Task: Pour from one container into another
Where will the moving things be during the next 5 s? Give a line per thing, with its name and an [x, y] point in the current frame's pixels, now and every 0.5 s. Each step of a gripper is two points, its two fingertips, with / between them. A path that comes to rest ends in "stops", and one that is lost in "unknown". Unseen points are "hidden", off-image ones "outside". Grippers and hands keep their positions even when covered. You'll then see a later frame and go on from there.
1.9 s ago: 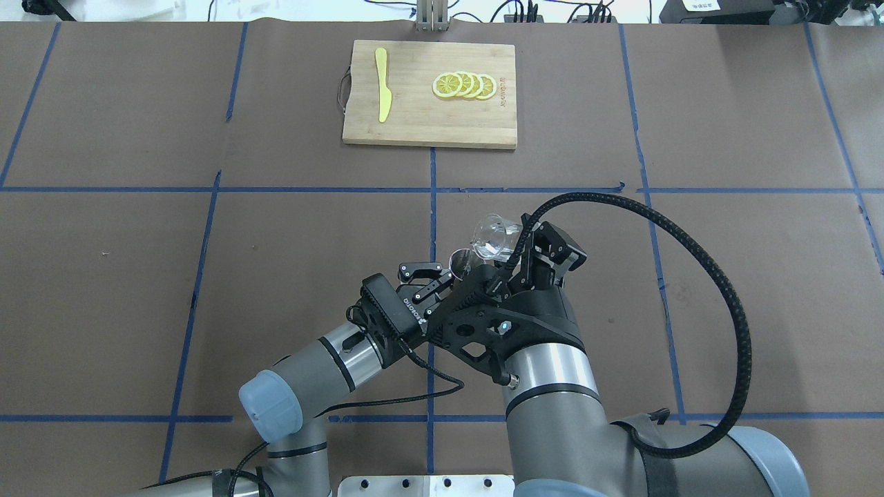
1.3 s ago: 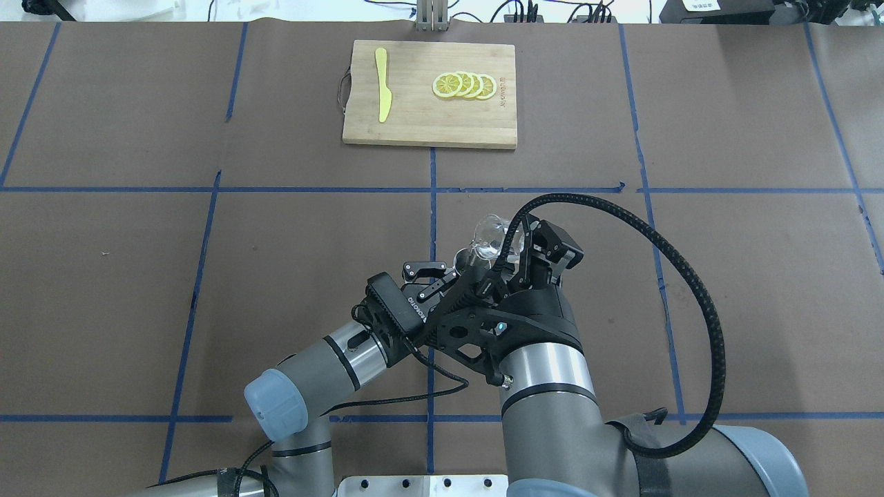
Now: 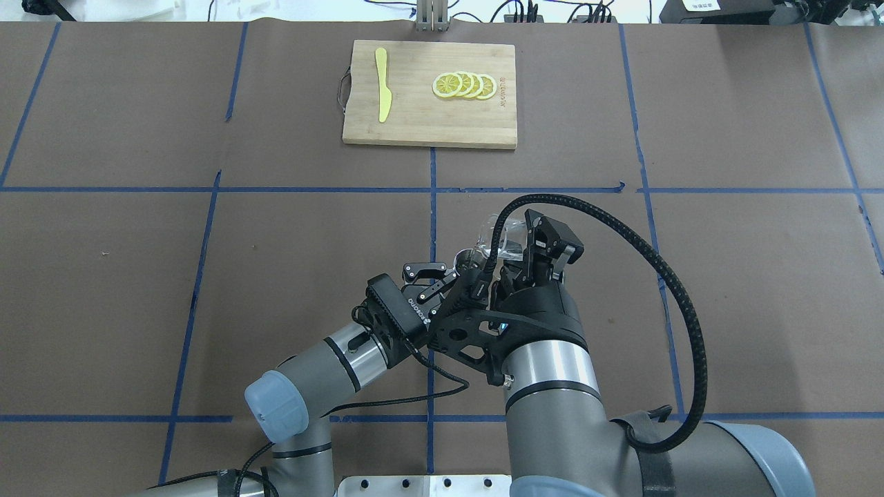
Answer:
steel jigger: [464, 273] [464, 273] [464, 273] [464, 273] [463, 275] [452, 274] [401, 252] [345, 227] [291, 203] [220, 184] [151, 186]
small clear glass cup: [504, 240] [503, 240] [501, 240] [500, 240] [500, 240] [499, 233] [522, 210] [557, 188] [588, 174] [598, 172] [604, 170]
robot's left gripper: [483, 266]/[491, 276] [484, 267]/[492, 276] [484, 266]/[492, 276] [483, 266]/[491, 275] [483, 267]/[491, 276] [471, 262]/[479, 272] [426, 241]/[435, 250] [362, 208]/[373, 215] [295, 182]/[306, 188] [199, 155]/[211, 160] [132, 168]/[144, 172]
robot's right gripper: [511, 239]/[531, 210] [511, 239]/[531, 209] [510, 239]/[530, 210] [506, 242]/[530, 214] [500, 241]/[527, 215] [495, 234]/[527, 210] [507, 215]/[545, 194] [538, 195]/[577, 178] [570, 183]/[609, 168] [581, 181]/[621, 167] [588, 180]/[627, 166]

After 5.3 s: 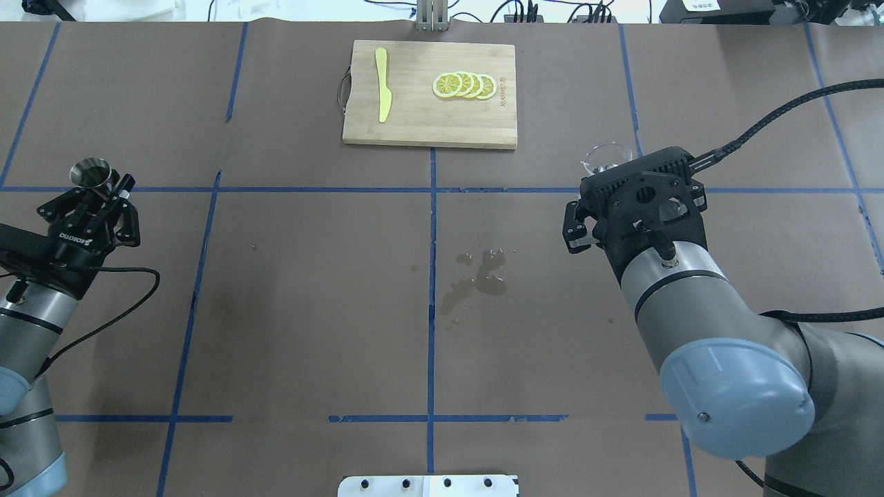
steel jigger: [112, 189] [64, 200] [29, 208] [28, 212] [41, 221] [55, 230] [58, 232] stops
robot's left gripper: [95, 177]/[108, 180] [45, 186]/[58, 190] [37, 198]/[49, 200] [40, 202]/[52, 203] [52, 211]/[63, 213] [66, 224]/[76, 226] stops

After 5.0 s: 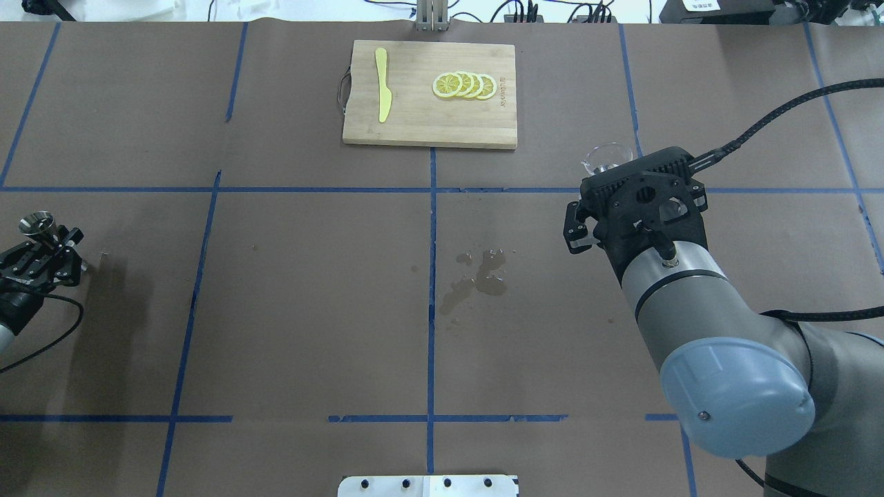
robot's left gripper: [69, 228]/[82, 231] [65, 228]/[84, 231] [58, 227]/[91, 234] [34, 232]/[83, 241] [2, 239]/[53, 248] [11, 246]/[61, 256] outside/[4, 268] outside outside outside outside

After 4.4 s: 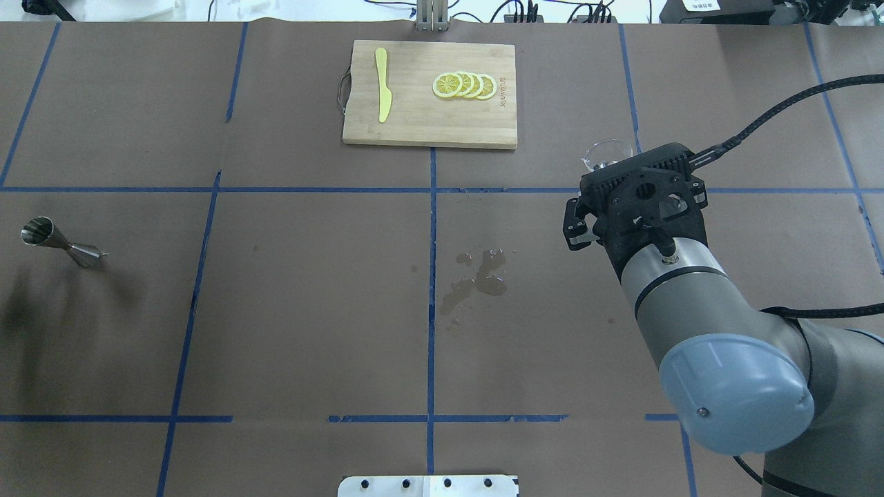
small clear glass cup: [608, 166] [597, 172] [587, 178] [599, 187] [626, 200] [645, 217] [645, 246] [646, 255] [648, 259] stops
robot's right gripper: [589, 176]/[628, 162] [588, 179]/[626, 168] [564, 183]/[599, 176] [576, 189]/[608, 184] [605, 198]/[635, 195] [622, 212]/[651, 210] [624, 239]/[651, 237] [625, 250]/[652, 248] [626, 257]/[653, 255] [627, 258]/[653, 256] [620, 260]/[662, 257]

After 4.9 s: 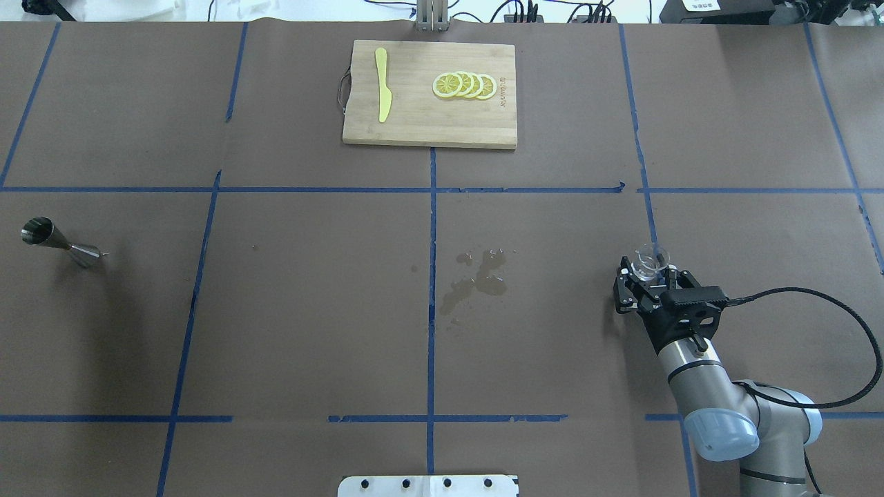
robot's left gripper: outside outside outside outside outside outside outside/[1, 175] outside outside outside outside
robot's right gripper: [624, 258]/[657, 256] [616, 262]/[666, 259] [626, 271]/[677, 266] [642, 282]/[694, 276] [679, 287]/[732, 280] [727, 282]/[779, 275] [768, 229]/[821, 222] [821, 167]/[874, 154] outside outside outside

